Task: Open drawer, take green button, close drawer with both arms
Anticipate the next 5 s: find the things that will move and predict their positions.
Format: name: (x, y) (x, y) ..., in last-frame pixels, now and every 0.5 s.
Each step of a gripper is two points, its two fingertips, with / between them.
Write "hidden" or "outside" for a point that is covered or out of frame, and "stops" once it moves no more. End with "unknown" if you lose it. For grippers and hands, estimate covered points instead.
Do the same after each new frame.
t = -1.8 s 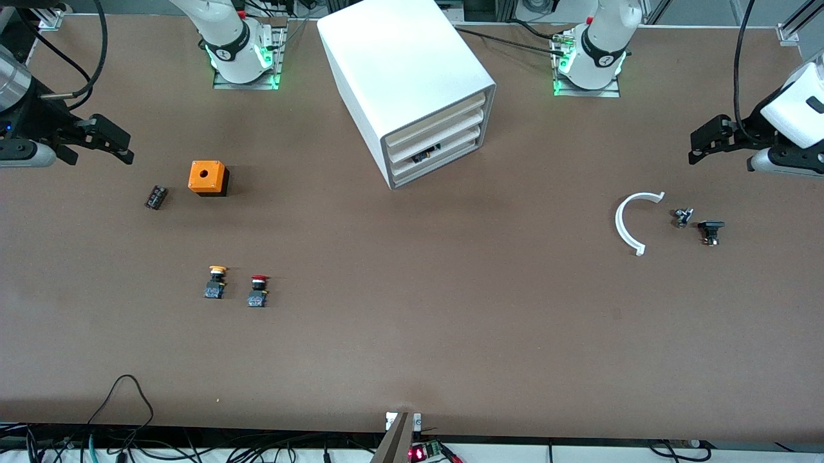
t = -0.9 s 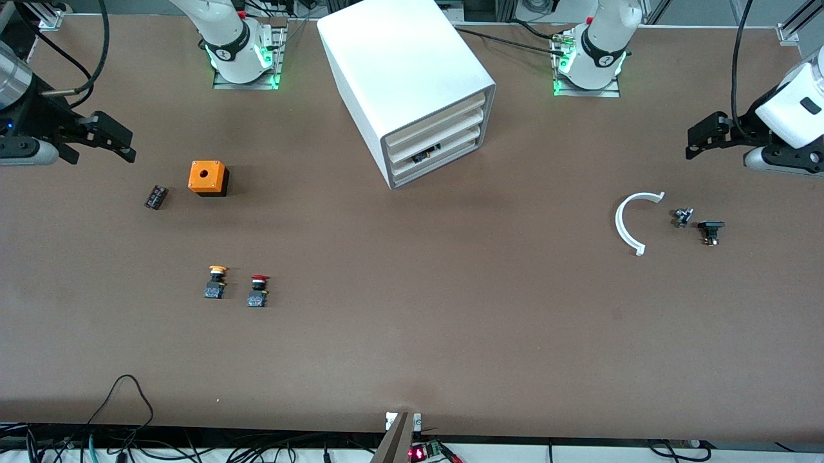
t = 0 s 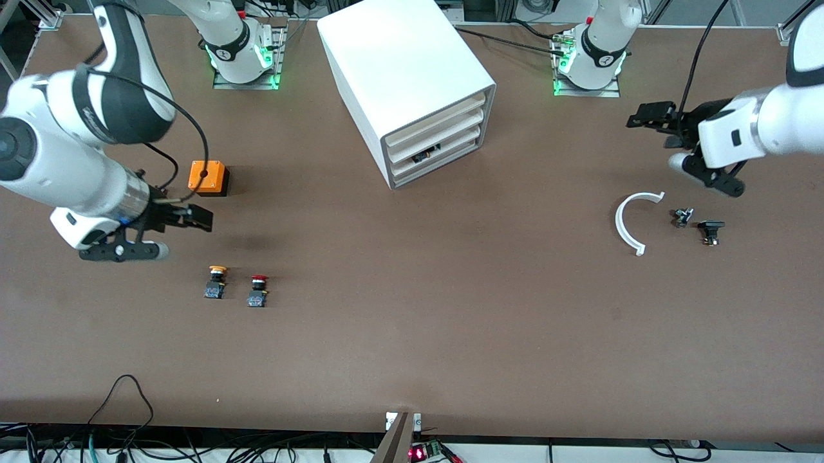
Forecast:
white bottom drawer: (418, 131) (418, 131) (418, 131) (418, 131) (419, 132) (422, 136) (424, 139) (440, 162) (450, 176) stops
green push button: (426, 153) (426, 153) (426, 153) (426, 153) (427, 154) (430, 159) (433, 164) (449, 189) (457, 205) stops
robot's left gripper: (629, 123)/(664, 142) (570, 155)/(584, 177) (512, 155)/(520, 175) (472, 149)/(479, 168) (456, 141)/(461, 155) (448, 137)/(450, 143) (454, 150)/(455, 152) (478, 183)/(478, 184) (484, 197)/(486, 201) (503, 199)/(510, 214) (543, 197)/(554, 212)
robot's right gripper: (164, 228)/(207, 228) (207, 273)/(248, 274) (245, 272)/(285, 281) (285, 262)/(321, 279) (318, 255)/(350, 279) (343, 243)/(374, 269) (362, 233)/(391, 261) (403, 209)/(430, 237) (433, 187)/(458, 214) (439, 193)/(462, 218) (440, 201)/(462, 225)

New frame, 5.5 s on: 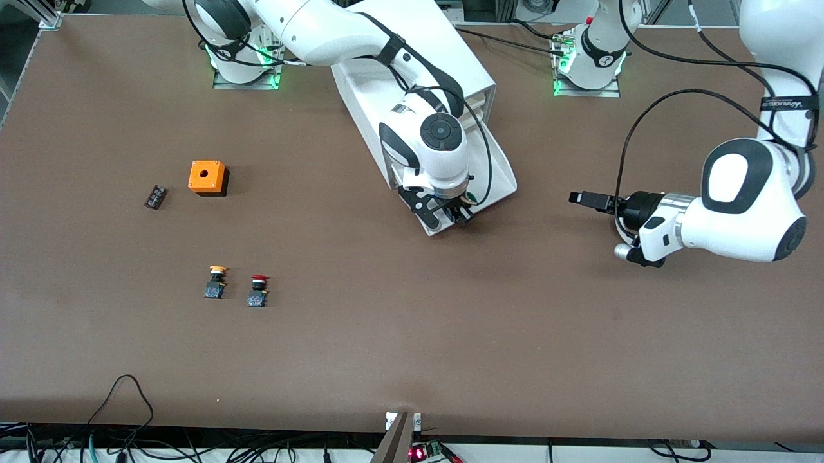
white bottom drawer: (452, 177) (452, 177) (452, 177) (452, 177) (452, 177) (450, 174) (440, 158) (431, 145) (425, 137) (420, 133) (418, 131)
green push button: (456, 208) (431, 219) (406, 230) (347, 254) (302, 275) (303, 282) stops
robot's left gripper: (572, 197)/(597, 204) (627, 210)/(669, 214) (639, 233)/(683, 229) (544, 261)/(579, 245) (487, 242)/(519, 225) (469, 232)/(500, 218) (451, 206)/(483, 195) (444, 192)/(475, 181) (434, 182)/(464, 170) (424, 168)/(454, 156) (426, 174)/(455, 161)
robot's right gripper: (447, 210)/(457, 220) (443, 215)/(453, 226) (387, 238)/(402, 246) (324, 268)/(341, 271) (286, 295)/(302, 294) (294, 300)/(309, 299) (295, 299)/(309, 298) (276, 310)/(310, 307) (230, 323)/(271, 319) (179, 302)/(222, 297) (137, 244)/(184, 240)

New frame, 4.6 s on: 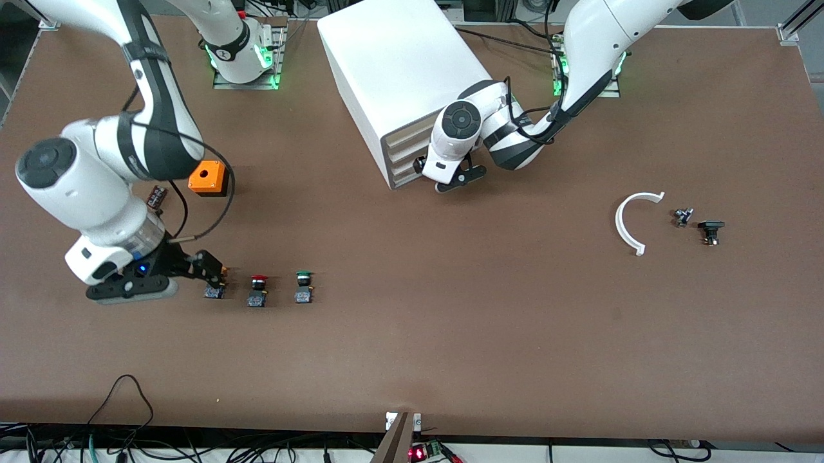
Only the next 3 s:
robot's left gripper: (424, 168)/(453, 156) (433, 180)/(463, 167) (505, 207)/(543, 198) (594, 213)/(641, 215) (655, 202)/(706, 207) (699, 178)/(754, 183) (693, 172)/(748, 178)
robot's right gripper: (170, 290)/(215, 285) (119, 227)/(167, 222) (97, 181)/(149, 176) (97, 152)/(148, 149) (95, 152)/(146, 149) (83, 169)/(137, 167) (84, 170)/(138, 169)

